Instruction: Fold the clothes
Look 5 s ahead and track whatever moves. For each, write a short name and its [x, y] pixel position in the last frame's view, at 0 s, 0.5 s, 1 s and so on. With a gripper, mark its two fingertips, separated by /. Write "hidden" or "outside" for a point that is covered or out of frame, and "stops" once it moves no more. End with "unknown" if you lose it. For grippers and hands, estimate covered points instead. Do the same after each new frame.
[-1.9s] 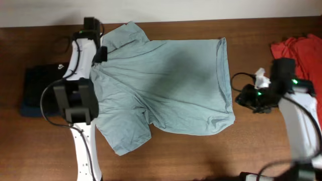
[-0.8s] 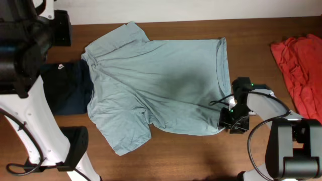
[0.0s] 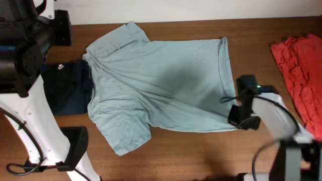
robot's left gripper: [50, 20]/[67, 20] [49, 20]/[70, 21] [44, 77]/[67, 76] [106, 135]/[119, 132] [115, 157]/[127, 151] [118, 150]/[118, 150] [96, 135]/[96, 135] [94, 140]/[94, 140] [78, 145]/[78, 145] [71, 130]/[71, 130] [84, 95]/[84, 95]
robot's right gripper: [239, 127]/[239, 127] [243, 121]/[254, 126] [238, 117]/[257, 125] [232, 114]/[251, 122] [232, 114]/[251, 122] [236, 115]/[254, 124] [237, 119]/[254, 132] [232, 124]/[242, 133] [242, 129]/[242, 129] [247, 115]/[248, 116] [236, 96]/[236, 96]

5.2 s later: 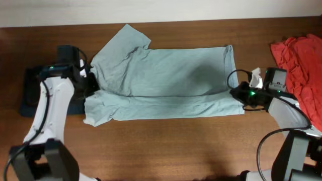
robot's left gripper: [92, 92]/[92, 92] [75, 65]/[84, 62] [94, 39]/[104, 38] [128, 46]/[139, 47] [118, 29]/[131, 30] [117, 37]/[130, 38] [122, 46]/[122, 46] [112, 33]/[119, 34] [114, 39]/[124, 40] [121, 46]/[121, 46] [118, 47]/[118, 47]
robot's right gripper: [231, 91]/[232, 91] [236, 75]/[244, 81] [235, 52]/[248, 57] [232, 64]/[244, 69] [231, 66]/[245, 71] [231, 68]/[244, 73] [231, 68]/[244, 74] [231, 67]/[245, 73] [231, 68]/[244, 74] [232, 59]/[246, 64] [228, 53]/[241, 57]

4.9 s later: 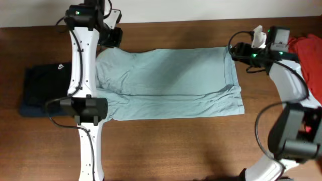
light blue t-shirt: [163, 84] [164, 84] [163, 84] [163, 84] [163, 84] [163, 84] [163, 84] [164, 85] [165, 91] stops
robot's left gripper: [117, 44]/[117, 44] [118, 49]/[118, 49] [114, 45]/[114, 45] [108, 43]/[108, 43] [102, 42]/[102, 42] [109, 42]/[109, 42] [109, 42]/[109, 42] [102, 40]/[102, 40] [106, 58]/[106, 58] stops
robot's right gripper: [230, 51]/[243, 55] [227, 47]/[238, 51] [226, 49]/[233, 52] [233, 57]/[233, 57] [233, 44]/[246, 49] [222, 47]/[233, 52] [228, 52]/[228, 52] [240, 53]/[240, 53] [235, 53]/[244, 57] [229, 58]/[239, 62] [233, 59]/[234, 59]

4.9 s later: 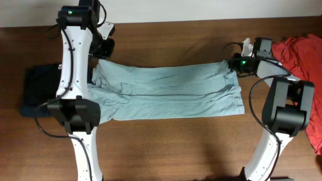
light blue t-shirt: [164, 91] [165, 83] [165, 86] [165, 89] [165, 88] [166, 89] [165, 90] [164, 92] [163, 94] [163, 96] [163, 98]
robot's left gripper: [106, 58]/[106, 58] [101, 40]/[101, 40] [100, 60]/[100, 60] [99, 49]/[99, 49] [103, 68]/[103, 68] [104, 59]/[114, 63] [120, 65]/[123, 66] [116, 55]/[116, 55] [121, 65]/[121, 65] [123, 87]/[123, 87] [113, 96]/[113, 96]
robot's right gripper: [230, 62]/[230, 62] [245, 42]/[245, 42] [235, 58]/[235, 59] [237, 56]/[237, 56] [239, 52]/[239, 52] [239, 52]/[239, 52] [239, 53]/[239, 53] [238, 56]/[238, 56] [249, 63]/[249, 63] [244, 74]/[244, 74] [245, 83]/[246, 83]

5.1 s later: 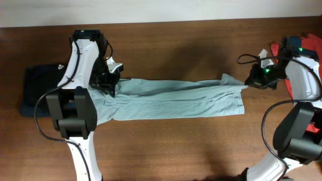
robot's left gripper: [113, 96]/[114, 96] [104, 86]/[110, 86] [58, 50]/[68, 52] [90, 81]/[103, 82] [114, 97]/[120, 97] [104, 110]/[104, 110] [91, 110]/[104, 109] [100, 97]/[113, 96] [101, 95]/[114, 94] [105, 93]/[117, 93] [106, 93]/[117, 93]
robot's right gripper: [245, 83]/[247, 84] [246, 79]/[254, 82] [259, 60]/[274, 61] [233, 87]/[249, 92] [223, 88]/[235, 93] [222, 88]/[235, 93] [223, 88]/[235, 93] [232, 86]/[249, 94] [234, 89]/[246, 95] [230, 76]/[241, 80] [238, 88]/[238, 88]

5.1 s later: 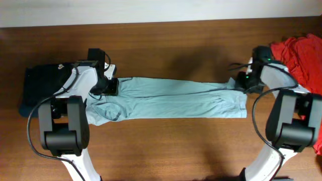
light blue t-shirt: [163, 99] [166, 99] [166, 99] [166, 99] [168, 99] [168, 99] [167, 99] [176, 97] [187, 95] [173, 96] [165, 97]
robot's left gripper: [106, 93]/[117, 93] [106, 93]/[117, 93] [106, 92]/[117, 92] [106, 92]/[117, 92] [106, 92]/[117, 92] [101, 77]/[114, 78] [88, 50]/[105, 51] [88, 55]/[105, 56] [79, 49]/[99, 50] [61, 44]/[83, 44] [53, 42]/[77, 42]
robot's right gripper: [243, 89]/[243, 89] [244, 82]/[253, 86] [234, 78]/[241, 79] [237, 81]/[237, 82] [256, 90]/[260, 92] [256, 92]/[268, 103] [239, 98]/[249, 105] [253, 92]/[253, 93] [264, 74]/[264, 74] [185, 75]/[185, 75] [127, 101]/[140, 93]

